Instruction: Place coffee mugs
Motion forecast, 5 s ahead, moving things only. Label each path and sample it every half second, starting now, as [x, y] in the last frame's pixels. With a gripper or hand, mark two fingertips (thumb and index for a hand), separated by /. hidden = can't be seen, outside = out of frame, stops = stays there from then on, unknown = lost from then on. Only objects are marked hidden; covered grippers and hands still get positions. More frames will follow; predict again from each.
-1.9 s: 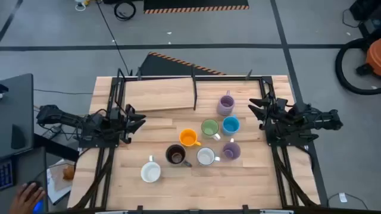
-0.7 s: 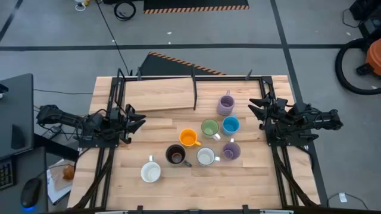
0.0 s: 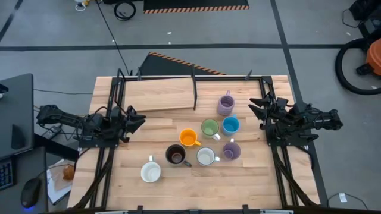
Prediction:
robot's left gripper: [147, 118]/[146, 122] [148, 122]/[147, 125] [152, 120]/[153, 124] [157, 139]/[157, 143] [153, 163]/[154, 167] [152, 185]/[155, 189] [152, 184]/[153, 189] [153, 180]/[154, 186] [152, 180]/[153, 186] [151, 181]/[152, 184] [145, 182]/[145, 183]
robot's right gripper: [248, 105]/[249, 99] [249, 104]/[249, 100] [240, 111]/[240, 106] [230, 115]/[230, 109] [224, 122]/[224, 115] [222, 120]/[222, 113] stops

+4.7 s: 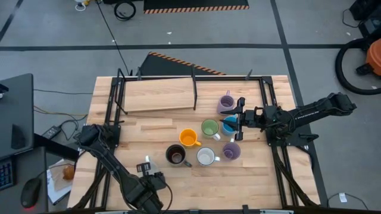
gray-green mug with white interior: [150, 171] [143, 175] [141, 164] [143, 146] hidden [175, 82] [179, 76] [180, 69] [165, 78] [169, 75] [178, 77]
hand on the left: outside outside outside outside outside [149, 213]/[152, 209] [155, 209]/[157, 200] [158, 203]/[159, 192] [146, 212]/[145, 203] [148, 212]/[147, 202] [159, 209]/[159, 199]
robot's left gripper: [151, 182]/[151, 183] [140, 186]/[140, 187] [138, 178]/[138, 179] [149, 139]/[149, 140] [160, 104]/[160, 105] [166, 89]/[165, 89] [173, 81]/[173, 82] [176, 73]/[176, 74] [164, 80]/[164, 81] [168, 76]/[168, 77] [177, 79]/[177, 80]

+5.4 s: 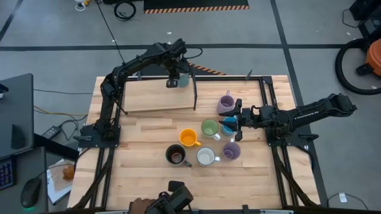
hand on the left: [162, 207]/[163, 197] [164, 206]/[165, 196] [164, 206]/[165, 195] [166, 205]/[165, 194] [167, 204]/[165, 193] [162, 197]/[154, 188] [159, 185]/[151, 175] [161, 184]/[154, 174] [162, 184]/[155, 175] [161, 200]/[153, 190] outside
robot's left gripper: [179, 78]/[179, 79] [179, 79]/[179, 81] [179, 79]/[179, 81] [179, 79]/[179, 83] [182, 73]/[181, 79] [171, 65]/[171, 72] [169, 63]/[170, 69] [172, 62]/[173, 68] [174, 63]/[174, 69] [175, 61]/[175, 68] [180, 99]/[179, 106]

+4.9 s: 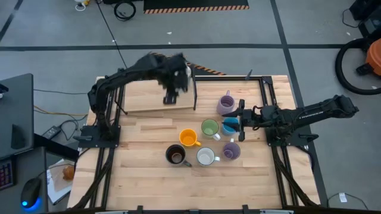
robot's left gripper: [180, 91]/[179, 97] [183, 117]/[182, 125] [184, 127]/[178, 131] [183, 132]/[176, 134] [183, 138]/[177, 139] [184, 139]/[179, 139] [182, 139]/[181, 139] [177, 137]/[177, 137] [173, 134]/[172, 134] [172, 131]/[172, 132] [170, 130]/[170, 131]

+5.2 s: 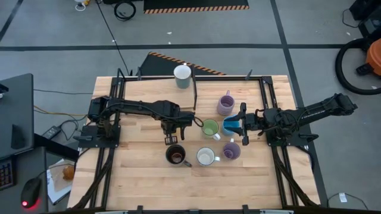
yellow mug: hidden [164, 119] [161, 105] [158, 90] [159, 82] [163, 77] [163, 77] [161, 79] [162, 79] stops
robot's left gripper: [170, 130]/[170, 130] [167, 127]/[167, 128] [167, 112]/[167, 112] [162, 93]/[162, 94] [161, 83]/[161, 84] [165, 79]/[165, 79] [166, 80]/[166, 81] [164, 82]/[164, 82] [164, 83]/[165, 84] [167, 84]/[167, 85] [169, 82]/[171, 85]

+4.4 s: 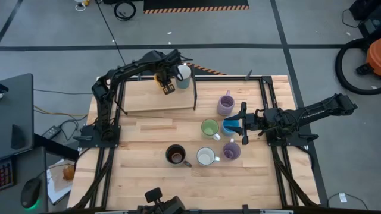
robot's left gripper: [166, 84]/[166, 85] [169, 82]/[170, 85] [169, 82]/[171, 86] [166, 77]/[168, 81] [158, 73]/[160, 76] [170, 87]/[171, 91] [175, 120]/[175, 125] [176, 143]/[176, 148] [173, 153]/[170, 156] [170, 154]/[165, 155] [168, 154]/[164, 156]

